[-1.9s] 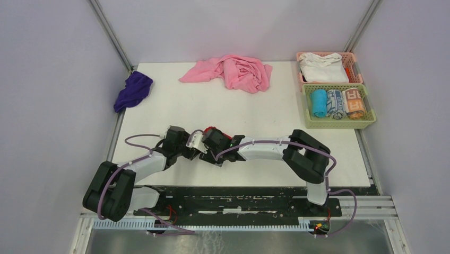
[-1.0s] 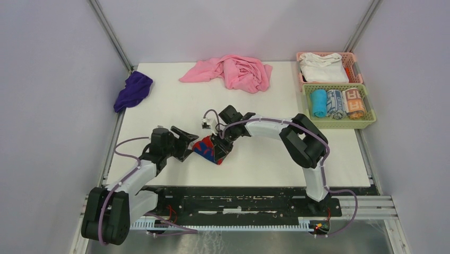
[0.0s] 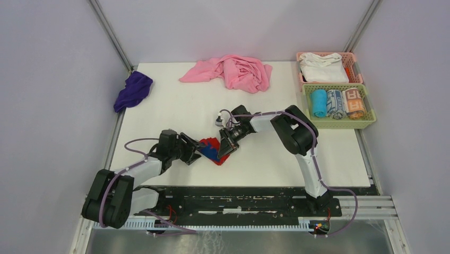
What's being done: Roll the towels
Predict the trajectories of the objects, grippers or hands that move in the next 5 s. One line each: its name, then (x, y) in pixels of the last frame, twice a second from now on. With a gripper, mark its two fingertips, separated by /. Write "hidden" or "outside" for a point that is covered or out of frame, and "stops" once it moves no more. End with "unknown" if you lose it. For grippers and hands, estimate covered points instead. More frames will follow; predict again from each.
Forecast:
red and blue towel: (214, 151) (214, 150) (214, 150) (216, 148) (218, 146) (219, 145) (224, 142) (266, 118) (306, 96) (312, 100) (309, 103)
robot's left gripper: (200, 155)/(205, 146) (203, 150)/(207, 142) (203, 149)/(208, 141) (204, 149)/(210, 138) (204, 148)/(211, 138) (210, 145)/(215, 136) (202, 139)/(209, 127) (175, 112)/(187, 100) (162, 112)/(178, 103) stops
robot's right gripper: (218, 158)/(219, 158) (220, 151)/(226, 147) (213, 156)/(219, 145) (218, 157)/(222, 147) (219, 155)/(223, 148) (218, 154)/(222, 147) (225, 146)/(227, 144) (263, 121)/(265, 119) (318, 94)/(321, 93) (316, 101)/(319, 100) (309, 108)/(312, 108)

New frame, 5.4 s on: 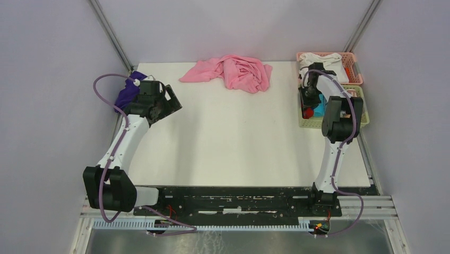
purple towel: (134, 91) (134, 91) (134, 91) (134, 91) (134, 91) (134, 91) (135, 91) (145, 93) (197, 110) (222, 120) (223, 123)
robot's left gripper: (162, 115)/(179, 106) (163, 116)/(180, 106) (163, 116)/(180, 106) (162, 116)/(179, 106) (150, 116)/(166, 105) (132, 97)/(147, 88) (135, 89)/(148, 87) (158, 92)/(158, 92) (220, 108)/(220, 108) (217, 115)/(227, 116) (222, 115)/(233, 116)
robot's right gripper: (304, 112)/(306, 111) (302, 111)/(309, 111) (303, 104)/(313, 104) (303, 102)/(316, 103) (273, 106)/(290, 107) (259, 115)/(275, 110) (257, 118)/(273, 114) (257, 120)/(273, 115) (255, 121)/(271, 117) stops

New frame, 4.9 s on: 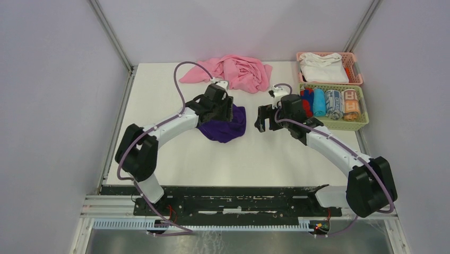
purple towel: (223, 123) (223, 123) (222, 119) (224, 119) (221, 131) (221, 131) (220, 132) (219, 133) (224, 131) (226, 128) (227, 127)
robot's left gripper: (221, 115)/(232, 116) (221, 122)/(230, 123) (225, 115)/(225, 115) (210, 74)/(212, 74) (195, 118)/(207, 118) (194, 122)/(207, 120) (199, 112)/(211, 110) (202, 115)/(206, 114) (203, 113)/(203, 113) (199, 102)/(208, 101) (210, 138)/(222, 139)
robot's right gripper: (255, 124)/(271, 120) (254, 127)/(270, 122) (254, 128)/(269, 123) (254, 127)/(269, 122) (253, 128)/(268, 124) (242, 133)/(252, 129) (237, 134)/(243, 131) (240, 132)/(240, 132) (266, 122)/(266, 122) (273, 116)/(273, 116) (275, 115)/(275, 115)

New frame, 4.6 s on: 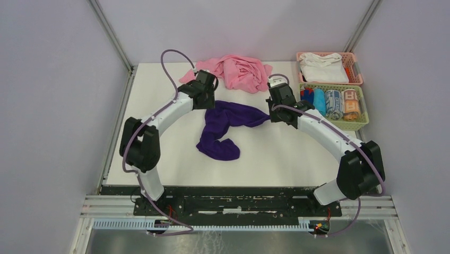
purple towel: (226, 127) (228, 127) (227, 125) (215, 125) (207, 126) (206, 126) (205, 126) (208, 123) (204, 115) (205, 119) (214, 135)
robot's left gripper: (200, 106)/(211, 105) (209, 145)/(221, 146) (208, 146)/(208, 146) (153, 109)/(158, 107) (151, 125)/(164, 121) (149, 152)/(158, 144) (154, 153)/(158, 149) (146, 142)/(146, 142) (112, 91)/(112, 91) (94, 93)/(94, 93) (134, 105)/(134, 105)
robot's right gripper: (274, 116)/(274, 116) (276, 115)/(276, 115) (281, 117)/(281, 117) (289, 114)/(289, 114) (286, 115)/(286, 115) (282, 117)/(282, 117) (281, 117)/(281, 117) (283, 117)/(283, 117) (293, 107)/(293, 107) (317, 103)/(317, 103) (295, 100)/(295, 100)

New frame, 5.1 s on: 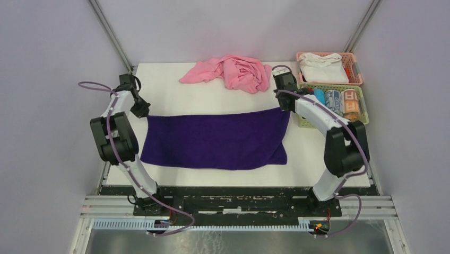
purple towel: (217, 140) (220, 125) (221, 122) (220, 127) (220, 130) (219, 132) (219, 134) stops
robot's left gripper: (146, 115)/(146, 115) (150, 98)/(150, 98) (151, 103)/(151, 103) (142, 116)/(142, 116) (142, 128)/(142, 128) (142, 139)/(142, 139) (140, 136)/(140, 136) (141, 142)/(141, 142) stops
robot's right gripper: (290, 104)/(290, 104) (289, 88)/(289, 88) (289, 93)/(289, 93) (294, 103)/(294, 103) (296, 119)/(296, 119) (295, 136)/(295, 136) (297, 142)/(297, 142) (299, 143)/(299, 143) (291, 144)/(295, 144) (287, 145)/(295, 148) (287, 145)/(292, 148)

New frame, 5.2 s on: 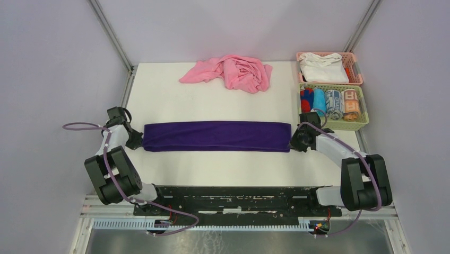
robot's left gripper: (139, 145)/(139, 145) (140, 144)/(141, 142) (145, 145)/(147, 141) (143, 149)/(146, 144) (145, 148)/(147, 144) (142, 142)/(142, 142) (139, 141)/(139, 141) (146, 154)/(146, 153) (139, 141)/(144, 133) (159, 134)/(161, 132) (145, 134)/(148, 130)
robot's right gripper: (289, 146)/(290, 146) (295, 143)/(295, 143) (295, 144)/(295, 144) (294, 144)/(294, 144) (294, 144)/(294, 144) (295, 141)/(295, 141) (300, 142)/(300, 142) (300, 150)/(301, 151) (291, 131)/(301, 133) (282, 132)/(290, 133) (275, 124)/(283, 125)

